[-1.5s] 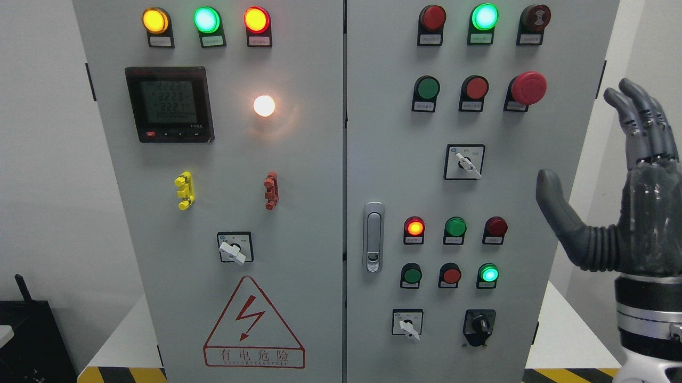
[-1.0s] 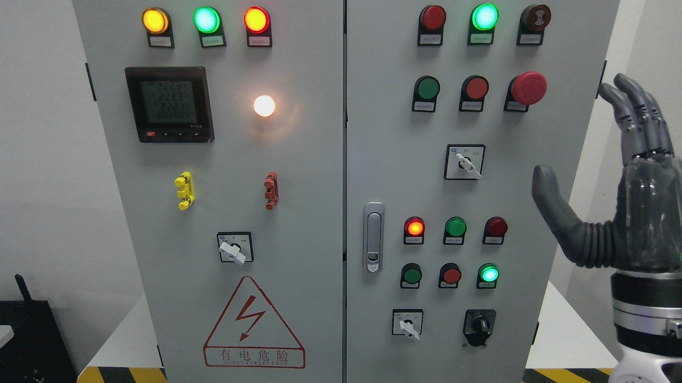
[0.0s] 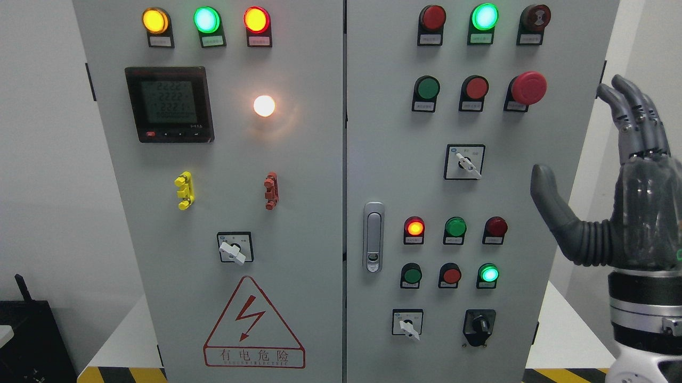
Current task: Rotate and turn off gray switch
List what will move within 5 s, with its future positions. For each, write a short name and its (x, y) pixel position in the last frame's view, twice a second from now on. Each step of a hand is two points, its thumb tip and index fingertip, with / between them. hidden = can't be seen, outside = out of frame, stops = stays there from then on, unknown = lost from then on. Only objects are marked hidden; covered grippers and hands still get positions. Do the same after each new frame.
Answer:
gray five-fingered robot hand: (539, 168)/(600, 88) (534, 173)/(580, 118) (529, 179)/(561, 148) (517, 183)/(539, 173) (487, 185)/(513, 178) (464, 184)/(494, 174) (456, 183)/(488, 168) (457, 177)/(486, 167) (458, 172)/(486, 166) stops

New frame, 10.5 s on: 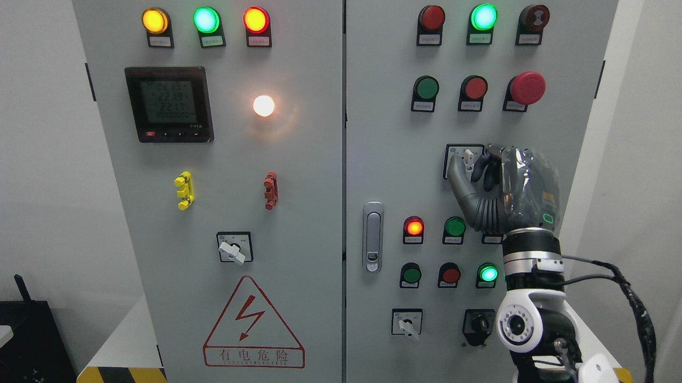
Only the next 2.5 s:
gray five-fingered robot hand: (454, 159)/(473, 178) (455, 159)/(474, 178) (461, 158)/(478, 177) (462, 171)/(477, 178) (462, 187)/(476, 180) (462, 200)/(474, 182)

